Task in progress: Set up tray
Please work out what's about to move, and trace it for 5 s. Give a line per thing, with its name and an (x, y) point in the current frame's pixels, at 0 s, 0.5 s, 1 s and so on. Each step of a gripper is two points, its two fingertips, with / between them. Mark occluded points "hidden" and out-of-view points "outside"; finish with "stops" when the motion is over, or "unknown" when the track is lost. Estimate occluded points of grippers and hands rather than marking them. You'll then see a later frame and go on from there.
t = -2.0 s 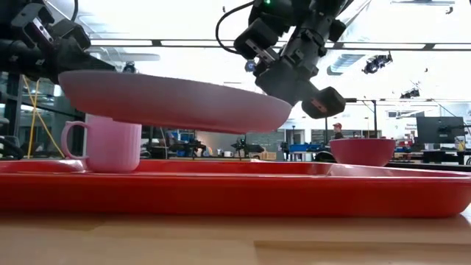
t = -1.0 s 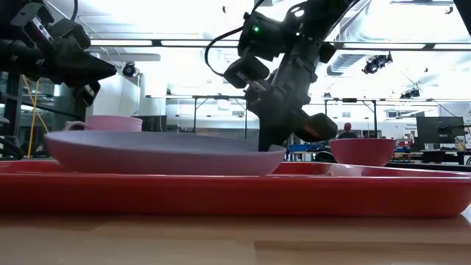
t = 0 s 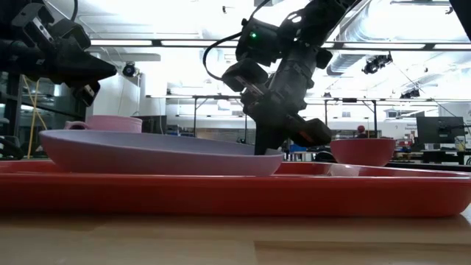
robot's left gripper: (116, 75)/(114, 71) (116, 75)/(114, 70) (116, 75)/(113, 70) (116, 74)/(113, 70) (111, 66)/(107, 61) (106, 49)/(103, 43) stops
robot's right gripper: (255, 156)/(255, 156) (252, 153)/(257, 158) (254, 142)/(258, 146) (258, 105)/(260, 106) (322, 106)/(322, 106) (331, 100)/(331, 100) (345, 107)/(346, 107) (346, 109)/(348, 110) (348, 124)/(350, 123) (347, 138)/(349, 137) (348, 147)/(349, 145)

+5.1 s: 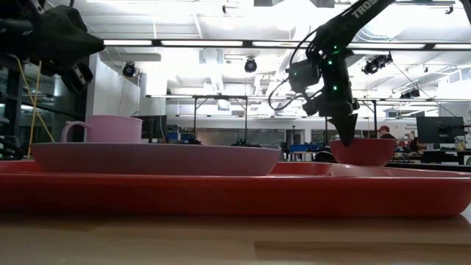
pink bowl: (362, 152) (356, 152) (357, 151) (359, 144) (362, 133) (344, 109) (318, 70) (298, 48) (277, 39) (256, 37) (241, 44)
robot's left gripper: (105, 51)/(102, 45) (105, 51)/(102, 45) (105, 51)/(102, 45) (105, 52)/(102, 45) (105, 52)/(102, 46) (105, 52)/(102, 46) (105, 54)/(102, 48) (103, 60)/(100, 54) (99, 57)/(96, 51) (92, 50)/(87, 44) (104, 49)/(100, 44)
robot's right gripper: (348, 147)/(349, 145) (348, 146)/(348, 146) (351, 145)/(351, 145) (354, 136)/(354, 136) (359, 120)/(359, 120) (342, 102)/(342, 102) (306, 42)/(306, 42) (296, 10)/(296, 10) outside outside outside

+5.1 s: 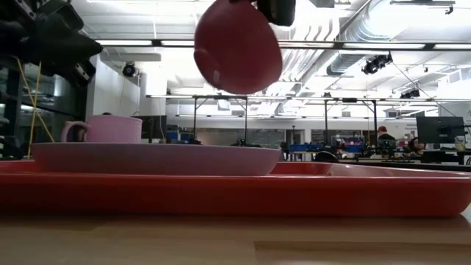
pink bowl: (238, 46) (222, 52) (216, 42) (211, 42) (209, 42) (214, 43) (223, 50) (231, 57) (237, 59) (238, 61) (240, 61)
robot's left gripper: (102, 53)/(99, 48) (90, 55)/(85, 49) (69, 50)/(62, 43) (62, 4)/outside outside outside outside outside (183, 25)/(185, 18) (191, 45)/(193, 40) (192, 45)/(194, 40)
robot's right gripper: outside outside outside outside outside (236, 5)/(236, 5) (241, 29)/(241, 29) (258, 48)/(258, 48) (263, 51)/(263, 51) stops

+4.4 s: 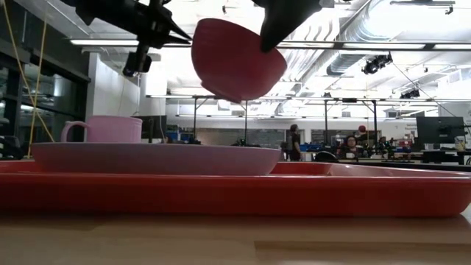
pink bowl: (238, 60) (240, 61) (241, 62) (242, 62) (243, 63) (245, 65) (248, 67) (250, 70) (248, 74) (245, 76) (243, 76)
robot's left gripper: (190, 46)/(192, 40) (192, 45)/(194, 39) (192, 45)/(194, 40) (197, 34)/(198, 28) (196, 43)/(200, 25) (196, 38)/(201, 0) (193, 56)/(210, 26) (196, 70)/(218, 51) (201, 69)/(223, 47) (205, 75)/(228, 54) (204, 80)/(227, 60)
robot's right gripper: (264, 51)/(264, 51) (266, 52)/(266, 52) (266, 52)/(266, 52) (267, 53)/(267, 53) (267, 53)/(267, 53) (271, 55)/(271, 55) (273, 58)/(273, 58) (275, 60)/(275, 60) (272, 66)/(272, 66) (261, 67)/(261, 67) (263, 68)/(263, 68)

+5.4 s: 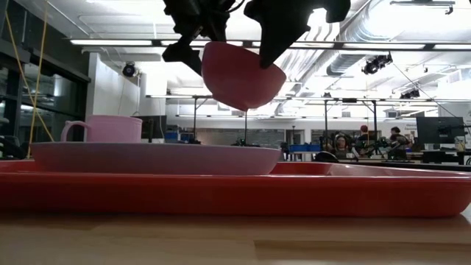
pink bowl: (243, 76) (243, 76) (241, 77) (239, 78) (237, 79) (233, 79) (229, 81) (210, 84) (189, 55) (180, 47) (175, 47)
robot's left gripper: (205, 80)/(227, 59) (208, 79)/(229, 58) (212, 78)/(232, 58) (209, 78)/(221, 69) (211, 76)/(213, 75) (209, 78)/(209, 78) (203, 86)/(204, 86) (195, 92)/(195, 92) (174, 72)/(174, 72) (155, 52)/(156, 52) (159, 50)/(160, 50)
robot's right gripper: (263, 68)/(263, 68) (262, 67)/(262, 67) (262, 67)/(262, 67) (261, 67)/(261, 67) (251, 61)/(251, 61) (251, 61)/(251, 61) (253, 50)/(250, 50) (262, 44)/(256, 43) (301, 58)/(295, 59) (314, 54)/(308, 55) (338, 23)/(335, 25)

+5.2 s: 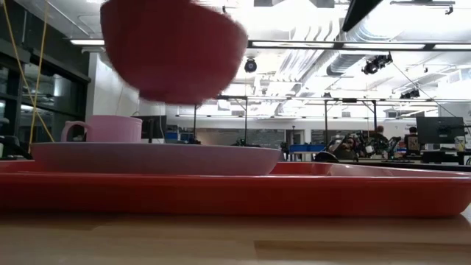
pink bowl: (173, 46) (170, 92) (167, 117) (162, 124) (158, 125) stops
robot's left gripper: (160, 62)/(161, 62) (160, 97)/(160, 97) (150, 115)/(150, 115) (147, 121)/(149, 121) (140, 123)/(145, 122) (140, 109)/(145, 108) (151, 42)/(155, 36) (117, 15)/(119, 8) (94, 15)/(95, 8) (82, 16)/(83, 10) (80, 20)/(81, 15)
robot's right gripper: (349, 26)/(345, 29) (355, 32)/(352, 35) (356, 32)/(352, 35) (352, 29)/(349, 33) (349, 28)/(346, 32) (349, 28)/(346, 32) (337, 24)/(335, 28) (313, 41)/(314, 45) (295, 88)/(298, 90) (286, 124)/(291, 125) (278, 121)/(281, 122)

